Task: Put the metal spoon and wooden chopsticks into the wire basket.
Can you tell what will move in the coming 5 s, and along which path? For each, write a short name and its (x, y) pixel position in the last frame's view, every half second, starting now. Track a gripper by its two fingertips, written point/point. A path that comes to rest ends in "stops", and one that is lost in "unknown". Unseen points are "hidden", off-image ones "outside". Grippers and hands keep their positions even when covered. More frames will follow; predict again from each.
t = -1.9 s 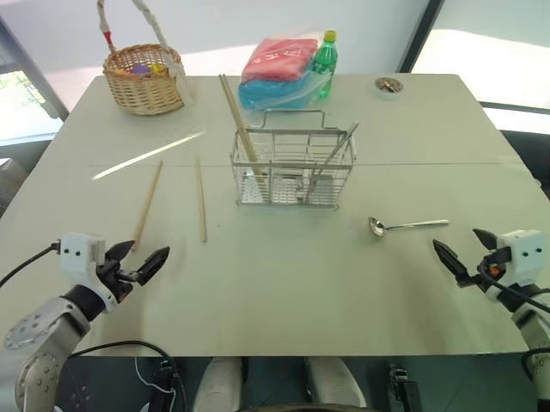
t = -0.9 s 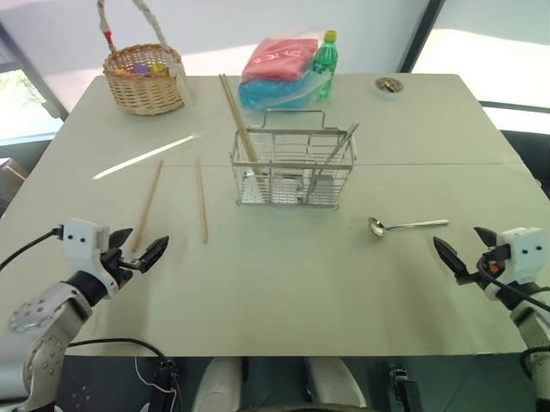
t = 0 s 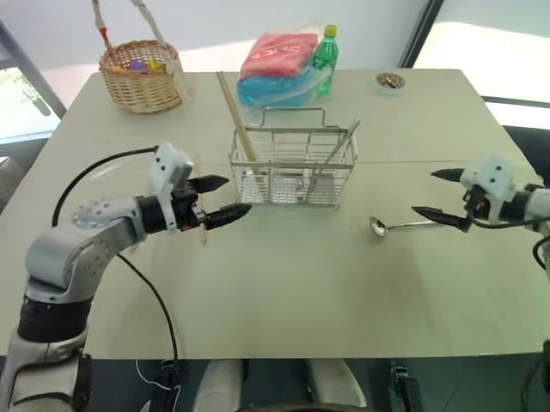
metal spoon: (408, 226) (408, 226) (407, 225) (404, 223) (410, 214) (391, 158) (335, 83) (311, 104) (306, 153) (313, 157) (313, 157)
left gripper: (229, 180)/(252, 206) (261, 198)/(274, 232) (268, 200)/(279, 236) (268, 198)/(278, 234) (270, 191)/(280, 227) (268, 175)/(282, 211) (262, 150)/(279, 186) (256, 144)/(274, 178) (252, 140)/(271, 174) (213, 117)/(241, 146) (132, 137)/(168, 149)
right gripper: (431, 174)/(411, 208) (410, 194)/(404, 228) (394, 212)/(393, 229) (387, 222)/(387, 226) (396, 210)/(396, 213) (384, 148)/(383, 151) (335, 69)/(332, 73) (312, 92)/(308, 96) (322, 96)/(300, 109) (370, 53)/(347, 93) (347, 185)/(332, 222)

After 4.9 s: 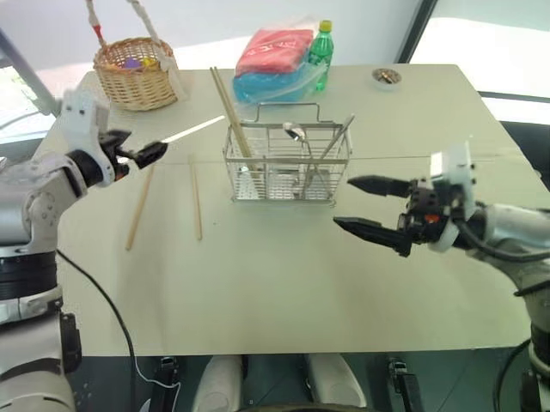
wooden chopstick: (146, 205) (146, 205) (146, 205) (149, 202) (154, 161) (217, 69) (241, 80) (251, 86) (253, 96) (243, 128) (227, 147)
left gripper: (132, 132)/(168, 144) (137, 171)/(172, 178) (140, 172)/(173, 178) (152, 178)/(158, 179) (160, 127)/(164, 129) (226, 0)/(231, 2) (249, 39)/(254, 42) (261, 57)/(266, 59) (263, 67)/(267, 71) (266, 87)/(277, 94) (238, 92)/(255, 108)
right gripper: (347, 181)/(333, 219) (345, 209)/(327, 243) (347, 206)/(330, 241) (351, 203)/(333, 236) (354, 202)/(336, 235) (360, 197)/(341, 230) (363, 196)/(342, 228) (364, 195)/(343, 226) (361, 188)/(340, 221) stops

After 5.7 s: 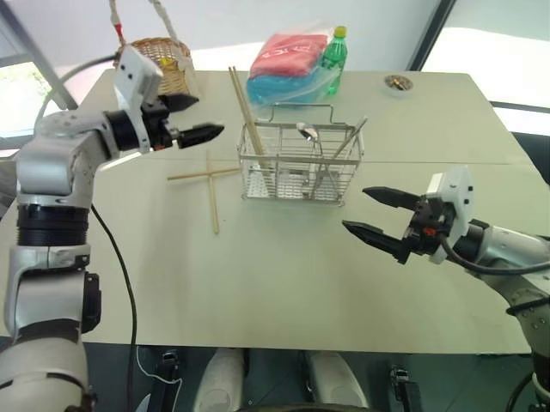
wooden chopstick: (205, 173) (205, 173) (205, 173) (205, 174) (205, 166) (200, 107) (231, 45) (271, 42) (286, 66) (289, 117) (289, 116)
left gripper: (198, 100)/(224, 127) (182, 140)/(202, 166) (173, 163)/(191, 190) (181, 173)/(195, 195) (187, 176)/(192, 181) (184, 136)/(187, 140) (219, 95)/(222, 99) (260, 89)/(265, 93) (268, 107)/(276, 112) (260, 104)/(284, 117) (249, 100)/(283, 118)
right gripper: (362, 190)/(342, 221) (368, 196)/(347, 226) (374, 199)/(352, 228) (381, 195)/(357, 223) (383, 189)/(357, 216) (379, 188)/(355, 217) (378, 192)/(353, 220) (382, 193)/(356, 220) (388, 186)/(362, 213) (388, 181)/(361, 208) (383, 179)/(357, 207)

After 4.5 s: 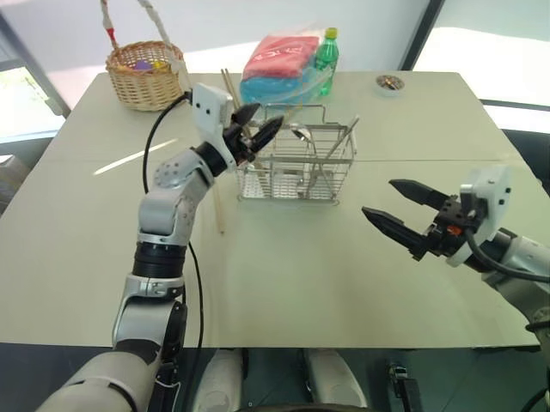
left gripper: (260, 104)/(284, 117) (249, 100)/(283, 118) (218, 74)/(251, 97) (175, 130)/(202, 151) (167, 143)/(192, 166) (170, 151)/(196, 173) (180, 167)/(210, 181) (204, 172)/(231, 181) (208, 172)/(231, 180) (215, 176)/(225, 180) (217, 179)/(222, 181)
right gripper: (388, 181)/(361, 208) (383, 179)/(357, 207) (382, 180)/(356, 207) (364, 190)/(340, 219) (337, 205)/(314, 231) (331, 204)/(308, 226) (354, 190)/(331, 216) (356, 186)/(331, 214) (359, 188)/(333, 214) (362, 188)/(336, 212) (366, 187)/(339, 210)

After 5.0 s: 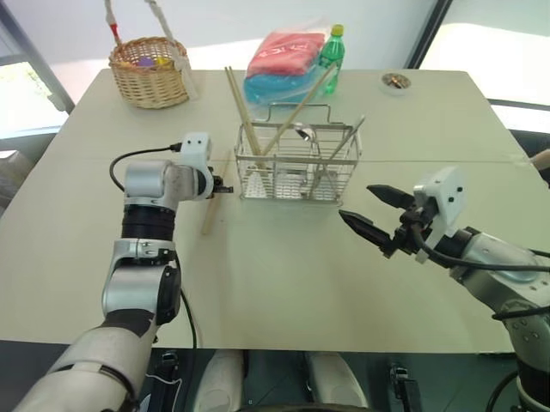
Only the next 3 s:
wooden chopstick: (217, 192) (189, 167) (196, 54) (266, 56) (282, 73) (288, 123) (282, 123)
left gripper: (217, 179)/(222, 181) (188, 158)/(193, 160) (195, 9)/(200, 13) (274, 18)/(278, 21) (279, 75)/(284, 78) (260, 70)/(298, 84) (202, 85)/(232, 111)
right gripper: (366, 187)/(339, 210) (351, 208)/(330, 241) (352, 203)/(331, 239) (363, 203)/(339, 235) (371, 200)/(345, 231) (376, 193)/(349, 223) (390, 179)/(363, 209)

